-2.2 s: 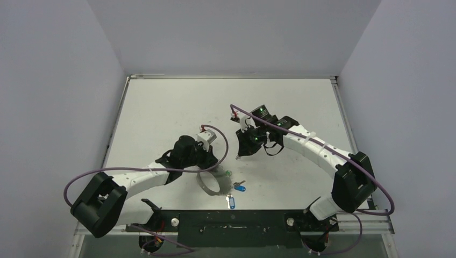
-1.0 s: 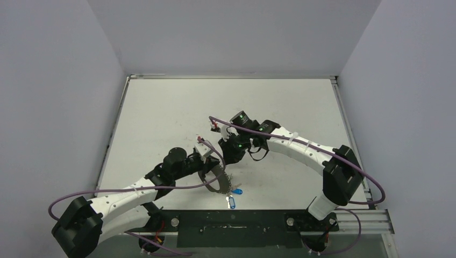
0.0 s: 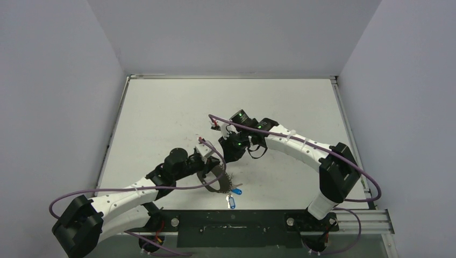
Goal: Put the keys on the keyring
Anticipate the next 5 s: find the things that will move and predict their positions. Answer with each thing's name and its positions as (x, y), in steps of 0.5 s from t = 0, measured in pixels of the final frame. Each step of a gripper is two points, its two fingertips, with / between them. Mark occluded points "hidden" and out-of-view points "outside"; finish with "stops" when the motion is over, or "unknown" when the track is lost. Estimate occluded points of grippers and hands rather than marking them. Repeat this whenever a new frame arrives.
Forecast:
large metal keyring disc: (214, 179) (212, 180) (211, 181) (212, 181) (214, 180) (214, 180) (213, 177) (204, 177) (192, 177) (190, 179) (188, 180)
key with blue tag: (231, 202) (231, 202) (231, 202) (231, 202) (231, 202) (229, 203) (226, 202) (218, 200) (203, 195) (201, 197) (201, 198)
key with blue tag: (237, 190) (237, 190) (236, 191) (236, 191) (237, 192) (234, 195) (230, 198) (223, 198) (210, 195) stops
key with green tag: (229, 180) (232, 183) (232, 184) (233, 185) (234, 186) (231, 190) (229, 191) hidden hidden hidden hidden
robot's left gripper: (219, 160)/(220, 161) (219, 162)/(220, 163) (220, 163)/(220, 164) (220, 161)/(220, 163) (219, 161)/(220, 162) (218, 169)/(218, 171) (217, 171)/(217, 172) (210, 172)/(211, 174) (194, 166)/(195, 168) (192, 170)/(192, 172) (191, 171)/(192, 172)
robot's right gripper: (225, 161)/(226, 160) (225, 164)/(226, 163) (225, 166)/(225, 165) (226, 166)/(227, 164) (225, 166)/(231, 159) (222, 160)/(231, 145) (233, 151)/(247, 134) (233, 148)/(249, 137) (225, 166)/(235, 159) (219, 175)/(226, 167) (218, 178)/(223, 171)

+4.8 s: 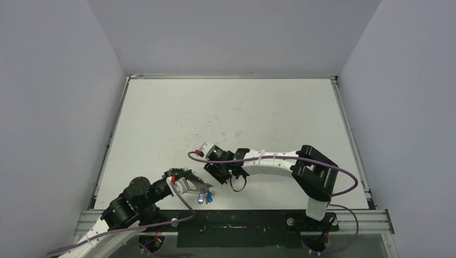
large metal keyring disc: (188, 180) (188, 180) (188, 180) (197, 179) (204, 178) (207, 178) (211, 177) stops
key with blue tag: (201, 198) (201, 198) (201, 198) (202, 197) (204, 196) (207, 196) (211, 197) stops
key with blue tag: (209, 197) (209, 197) (209, 197) (211, 199) (214, 200) (217, 200) (220, 200) stops
key with black tag: hidden hidden hidden (222, 166) (224, 166) (222, 169) (220, 172) (220, 173) (221, 174) (222, 178) (221, 179)
robot's left gripper: (191, 171)/(192, 172) (191, 171)/(192, 172) (192, 170)/(192, 172) (200, 169)/(201, 171) (210, 167)/(211, 168) (212, 164)/(213, 166) stops
robot's right gripper: (219, 178)/(225, 170) (217, 175)/(220, 172) (218, 173)/(219, 172) (227, 162)/(227, 161) (230, 163)/(231, 162) (225, 169)/(226, 168) (218, 172)/(218, 171) (215, 169)/(215, 168) (217, 165)/(217, 164) (221, 166)/(222, 164) (218, 168)/(221, 159)

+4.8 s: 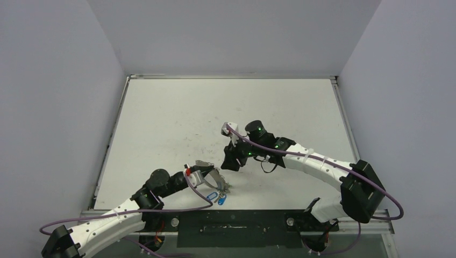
large metal keyring disc: (212, 177) (213, 177) (215, 177) (217, 176) (226, 174) (227, 176) (227, 178) (228, 179) (228, 180) (230, 181) (231, 184)
key with blue tag: (212, 196) (213, 197) (213, 198) (216, 197) (226, 189) (227, 192) (227, 196) (228, 198) (228, 200) (229, 201) (228, 203)
key with blue tag: (222, 200) (221, 201) (220, 203) (222, 203) (233, 198) (232, 199) (231, 201) (233, 202) (234, 204) (235, 205) (233, 209)
key with green tag: hidden hidden hidden (226, 195) (237, 190) (237, 194) (237, 197) (239, 196) stops
robot's left gripper: (214, 166)/(215, 167) (215, 166)/(216, 168) (215, 166)/(216, 168) (215, 165)/(216, 167) (213, 161)/(216, 170) (221, 169)/(222, 176) (226, 165)/(227, 172) (225, 163)/(227, 173) (224, 164)/(226, 174) (224, 163)/(227, 175) (229, 169)/(231, 177)
robot's right gripper: (221, 167)/(224, 159) (218, 173)/(218, 164) (217, 171)/(217, 164) (220, 169)/(220, 168) (227, 169)/(227, 168) (228, 172)/(228, 171) (225, 172)/(225, 170) (226, 169)/(226, 168) (230, 167)/(230, 166) (236, 170)/(236, 169) (240, 173)/(240, 172)

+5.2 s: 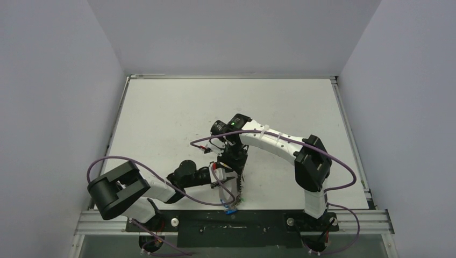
key with green tag: (240, 199) (240, 200) (240, 199) (245, 196) (248, 193) stops
robot's left gripper: (234, 170)/(235, 176) (238, 169)/(239, 175) (239, 171)/(240, 173) (239, 168)/(239, 170) (238, 165)/(240, 170) (241, 157)/(245, 168) (242, 157)/(245, 165) (239, 169)/(242, 176) (240, 169)/(242, 174) (242, 171)/(242, 172) (238, 171)/(238, 172)
robot's right gripper: (240, 174)/(240, 173) (240, 175)/(240, 174) (240, 175)/(241, 174) (238, 170)/(241, 163) (248, 168)/(254, 160) (255, 156)/(262, 151) (269, 151)/(280, 150) (272, 152)/(284, 152) (272, 152)/(285, 152) (272, 152)/(285, 152) (264, 150)/(274, 149)

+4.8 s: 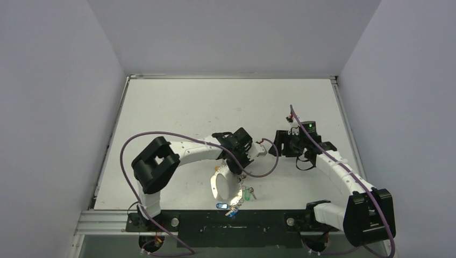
large metal keyring disc: (227, 186) (227, 186) (232, 174) (234, 171) (235, 170) (235, 171) stops
key with blue tag: (222, 206) (223, 208) (234, 197) (240, 190) (242, 187) (242, 183) (241, 181) (239, 181) (239, 181) (239, 183) (238, 190)
key with blue tag: (233, 212) (233, 212) (244, 197) (249, 188) (251, 185) (253, 182) (253, 180) (252, 180) (252, 180) (251, 181) (251, 187)
robot's left gripper: (239, 172)/(240, 173) (237, 167)/(238, 168) (236, 158)/(237, 159) (236, 157)/(236, 158) (236, 160)/(237, 161) (236, 161)/(237, 162) (232, 159)/(233, 160) (229, 159)/(230, 160) (229, 160)/(230, 161) (229, 159)/(230, 160) (225, 155)/(229, 162)
robot's right gripper: (269, 152)/(281, 151) (253, 153)/(262, 149) (242, 157)/(247, 151) (241, 164)/(243, 156) (238, 165)/(238, 158) (236, 162)/(236, 161) (237, 156)/(238, 155) (239, 171)/(240, 160) (231, 164)/(231, 154) (228, 163)/(228, 161) (230, 162)/(230, 161)

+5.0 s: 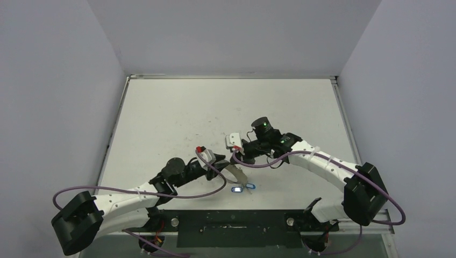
large metal keyring disc: (232, 173) (236, 170) (238, 169) (241, 170) (241, 171) (237, 174) (235, 176) stops
key with blue tag: (237, 190) (246, 189) (245, 189) (243, 191) (241, 192) (234, 194) (232, 195) (230, 196) stops
key with blue tag: (250, 187) (257, 186) (253, 188) (250, 190) (251, 190) (247, 193) (246, 194) (244, 196) (243, 199) (245, 197) (247, 196)
key with green tag: hidden hidden (246, 169) (247, 173) (247, 174) (247, 181) (247, 182) stops
robot's left gripper: (226, 156)/(229, 162) (222, 157)/(226, 164) (223, 164)/(231, 173) (223, 159)/(235, 162) (230, 156)/(234, 158) (230, 155)/(232, 157) (231, 157)/(233, 159) (229, 158)/(231, 160) (227, 163)/(231, 171) (229, 162)/(233, 171) (237, 162)/(239, 168)
robot's right gripper: (230, 163)/(230, 161) (234, 163)/(234, 161) (235, 159)/(235, 158) (238, 156)/(239, 155) (239, 157)/(239, 156) (245, 161)/(245, 160) (246, 165)/(246, 163) (245, 166)/(246, 165) (248, 170)/(248, 169) (246, 169)/(246, 168) (243, 168)/(243, 167)

